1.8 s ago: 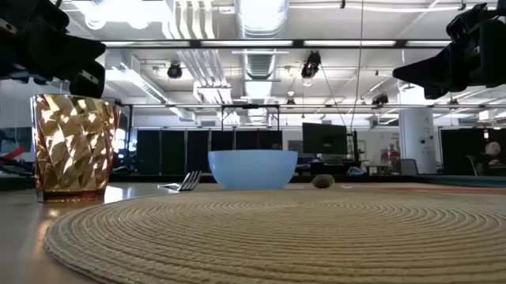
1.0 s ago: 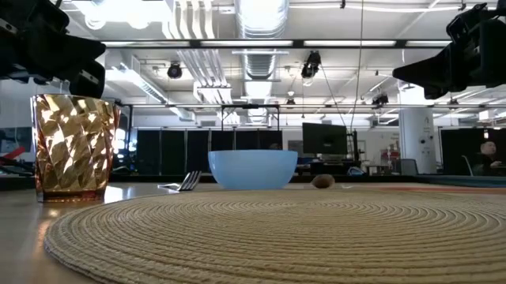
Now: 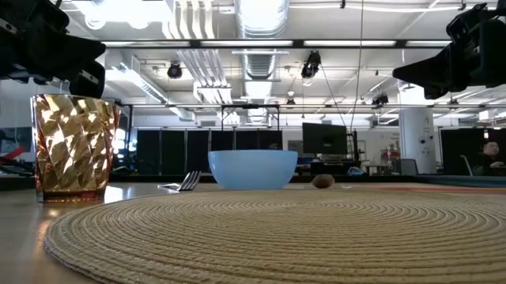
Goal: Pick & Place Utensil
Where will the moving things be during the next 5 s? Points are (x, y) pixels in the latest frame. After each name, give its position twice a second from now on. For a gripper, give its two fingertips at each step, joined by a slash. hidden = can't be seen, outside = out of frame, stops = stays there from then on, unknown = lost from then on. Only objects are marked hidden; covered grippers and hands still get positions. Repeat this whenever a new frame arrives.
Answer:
robot's left gripper: (97, 57)/(97, 57) (97, 57)/(97, 57) (97, 57)/(97, 57) (97, 57)/(97, 57) (98, 57)/(98, 57) (115, 64)/(108, 58) (124, 15)/(117, 3) (126, 37)/(124, 27) (111, 38)/(110, 26) (84, 61)/(84, 50) (85, 79)/(86, 72)

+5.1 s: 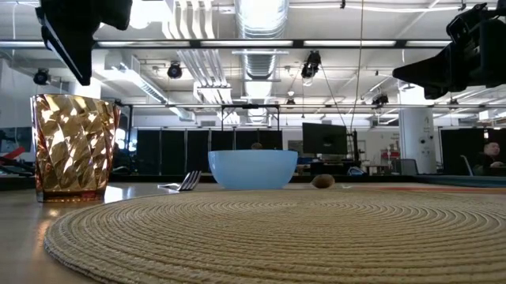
amber faceted cup: (74, 148) (74, 148) (74, 148) (74, 148) (72, 147) (67, 139) (109, 99) (174, 49) (176, 75) (177, 100) (173, 117)
robot's left gripper: (85, 83)/(86, 77) (87, 93)/(86, 88) (87, 105)/(84, 102) (89, 116)/(85, 115) (76, 129)/(72, 129) (71, 124)/(71, 124) (116, 83)/(116, 83) (169, 38)/(169, 38) (169, 62)/(169, 61) (170, 95)/(170, 95) (163, 118)/(163, 118)

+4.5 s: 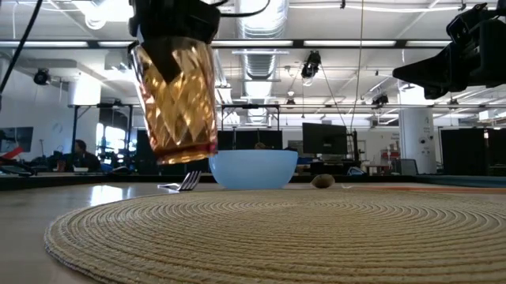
amber faceted cup: (177, 100) (173, 117) (169, 134) (168, 141) stops
robot's left gripper: (170, 95)/(170, 95) (163, 118)/(163, 118) (166, 125)/(166, 124) (165, 126)/(166, 123) (168, 124)/(170, 117) (176, 95)/(177, 84) (186, 65)/(178, 53) (194, 42)/(186, 28) (210, 23)/(203, 8) (209, 35)/(201, 22) (209, 35)/(201, 20)
robot's right gripper: (393, 73)/(393, 73) (393, 73)/(393, 73) (393, 73)/(393, 73) (393, 73)/(393, 73) (393, 73)/(393, 73) (393, 73)/(393, 73) (393, 73)/(393, 73) (393, 73)/(393, 73) (400, 27)/(400, 27) outside/(402, 0) (377, 1)/(372, 7)

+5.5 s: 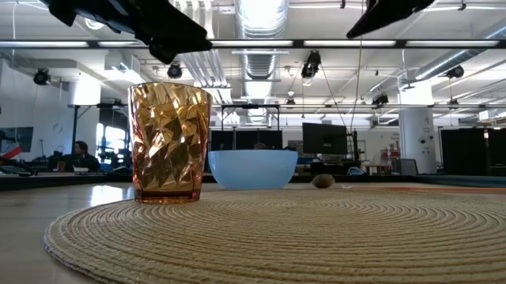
light blue bowl: (253, 169) (253, 169) (253, 169) (253, 169) (253, 169) (254, 169) (267, 164) (283, 114) (307, 85) (319, 95) (332, 122)
robot's left gripper: (210, 44)/(206, 34) (208, 50)/(203, 40) (206, 54)/(202, 44) (203, 65)/(201, 58) (203, 66)/(202, 59) (203, 67)/(201, 60) (202, 68)/(201, 61) (202, 70)/(201, 64) (202, 70)/(202, 62) (201, 72)/(202, 64) (200, 74)/(201, 66)
robot's right gripper: (351, 36)/(347, 38) (327, 81)/(321, 84) (301, 96)/(292, 100) (283, 129)/(274, 131) (271, 150)/(264, 150) (272, 155)/(270, 155) (277, 149)/(277, 149) (306, 94)/(306, 94) (378, 49)/(378, 49) (424, 71)/(424, 71) (453, 98)/(453, 98)

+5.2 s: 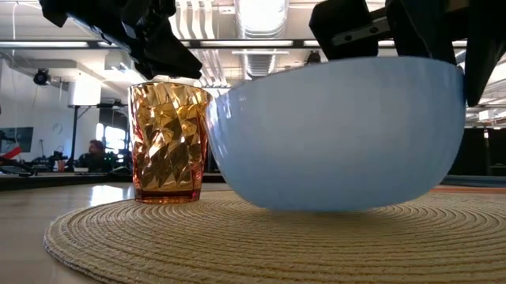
light blue bowl: (336, 134) (341, 145) (345, 154) stops
robot's left gripper: (200, 74)/(201, 67) (199, 76)/(200, 69) (199, 76)/(200, 69) (199, 76)/(200, 69) (200, 75)/(201, 68) (195, 78)/(200, 74) (192, 76)/(200, 70) (163, 94)/(168, 90) (154, 79)/(156, 72) (151, 73)/(149, 66) (152, 73)/(151, 66)
robot's right gripper: (462, 102)/(462, 102) (467, 110)/(457, 111) (483, 103)/(442, 110) outside/(444, 90) (414, 78)/(391, 82) (383, 89)/(374, 91) (369, 101)/(367, 102) (373, 119)/(374, 119) (398, 158)/(399, 158) (410, 183)/(409, 180) (412, 192)/(411, 190)

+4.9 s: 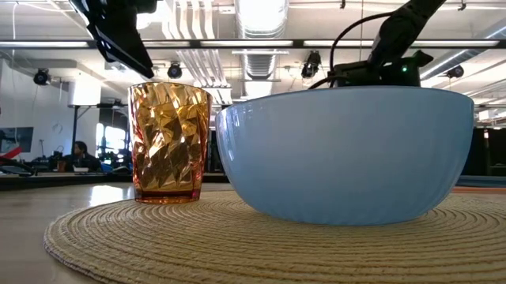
orange plastic knife: (447, 189) (446, 174) (445, 158) (422, 133) (367, 93) (312, 54) (271, 42) (241, 46) (236, 47) (232, 48) (227, 49)
robot's left gripper: (151, 74)/(150, 66) (152, 73)/(151, 66) (156, 70)/(156, 62) (185, 43)/(185, 32) (213, 41)/(213, 31) (225, 24)/(226, 11) (222, 12)/outside (223, 2)/outside outside outside outside
robot's right gripper: (411, 192)/(410, 189) (409, 189)/(409, 189) (406, 174)/(406, 174) (390, 119)/(390, 119) (338, 53)/(338, 53) (299, 28)/(299, 28) (265, 20)/(265, 20) (238, 14)/(238, 15) (218, 18)/(218, 18) (219, 21)/(219, 21) (227, 26)/(228, 29)

